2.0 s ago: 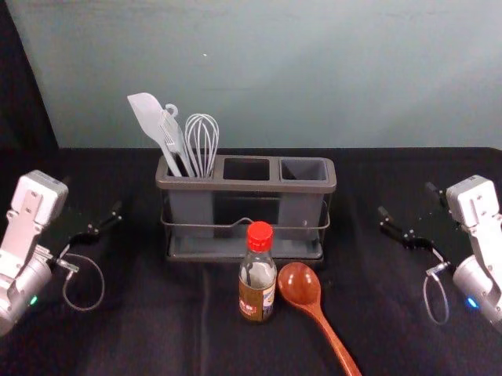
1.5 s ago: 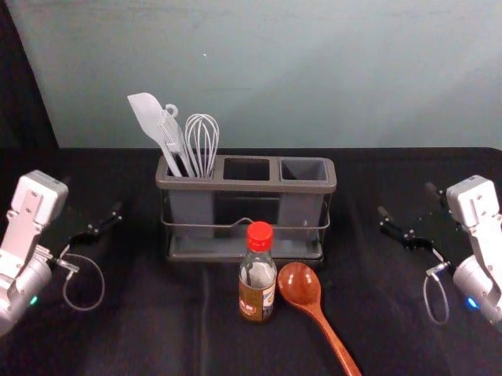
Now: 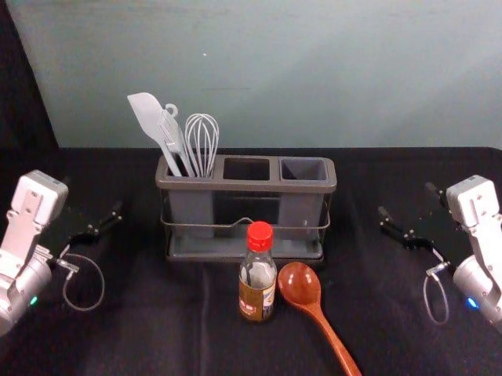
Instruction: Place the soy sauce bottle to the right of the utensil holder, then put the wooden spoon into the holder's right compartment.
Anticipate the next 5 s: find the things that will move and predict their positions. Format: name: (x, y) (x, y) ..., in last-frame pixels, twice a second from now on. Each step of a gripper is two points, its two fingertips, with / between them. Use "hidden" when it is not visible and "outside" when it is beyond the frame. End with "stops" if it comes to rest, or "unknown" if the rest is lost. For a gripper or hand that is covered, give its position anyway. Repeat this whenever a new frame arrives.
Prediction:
soy sauce bottle with red cap: (258, 276) (258, 276) (258, 276) (258, 276) (258, 276) (258, 276) (258, 276) (258, 276) (257, 275) (256, 275) (280, 276)
robot's right gripper: (381, 211)/(425, 186) (385, 208)/(432, 182) (372, 258)/(414, 221) (318, 280)/(349, 235) (264, 276)/(293, 230) (245, 261)/(274, 218) (230, 255)/(259, 214) (229, 255)/(258, 214) (232, 250)/(255, 218) (239, 241)/(250, 225) (243, 245)/(255, 227)

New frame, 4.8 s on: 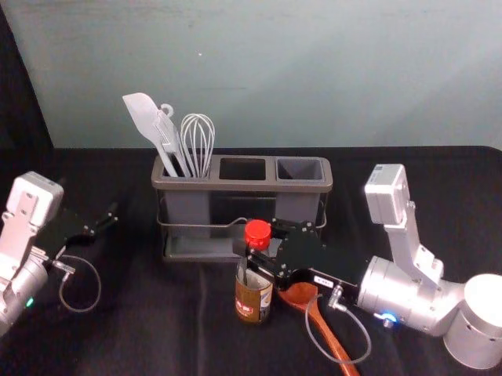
soy sauce bottle with red cap: (254, 276) (319, 276) (377, 270) (396, 244) (384, 227) (372, 209) stops
robot's right gripper: (238, 243)/(249, 227) (285, 250)/(298, 233) (377, 235)/(392, 220) (394, 202)/(408, 191) (379, 178)/(393, 168) (363, 168)/(377, 160) (360, 170)/(374, 161) (359, 169)/(374, 160) (351, 175)/(382, 155) (355, 171)/(393, 148) (366, 166)/(408, 136)

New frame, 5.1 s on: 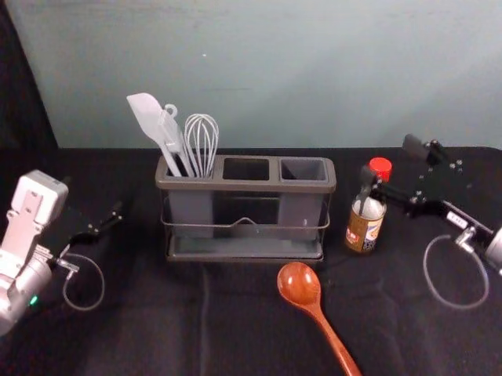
wooden spoon: (317, 315) (317, 315) (317, 315) (317, 315) (317, 315) (317, 315) (317, 315) (317, 315) (315, 309) (313, 281) (314, 236)
robot's right gripper: (361, 173)/(403, 142) (302, 258)/(341, 232) (281, 283)/(319, 260) (273, 292)/(310, 268) (272, 295)/(309, 269) (274, 297)/(310, 271) (273, 297)/(309, 271) (275, 296)/(309, 272) (276, 296)/(306, 274) (270, 249)/(304, 224) (277, 193)/(316, 164)

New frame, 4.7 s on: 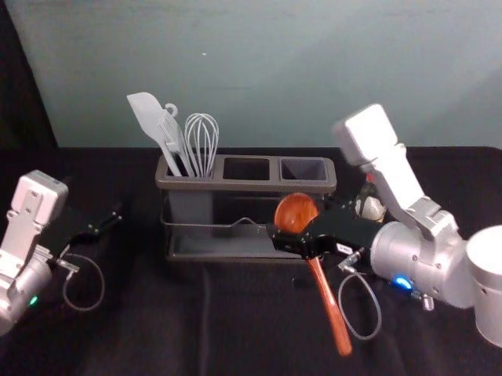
wooden spoon: (313, 265) (315, 216) (318, 168) (322, 115) (306, 81) (289, 78) (287, 89) (293, 106) (299, 124) (303, 139) (302, 152)
robot's right gripper: (270, 229)/(306, 201) (280, 174)/(320, 144) (279, 131)/(321, 96) (287, 72)/(329, 36) (272, 40)/(311, 10) (253, 42)/(290, 14) (250, 54)/(285, 26) (255, 68)/(290, 41) (268, 83)/(302, 54) (281, 103)/(315, 74) (278, 126)/(310, 97)

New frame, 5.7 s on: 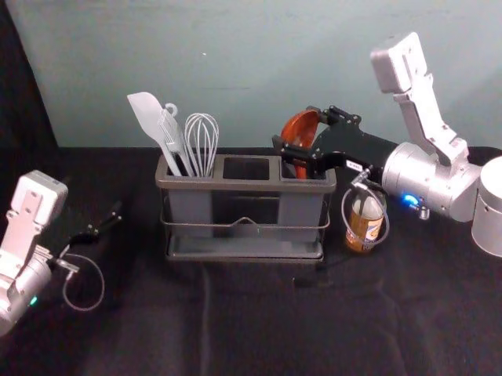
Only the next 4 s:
robot's right gripper: (275, 141)/(306, 114) (273, 143)/(309, 112) (275, 143)/(313, 110) (309, 152)/(357, 121) (346, 205)/(401, 184) (349, 239)/(402, 225) (342, 245)/(393, 229) stops

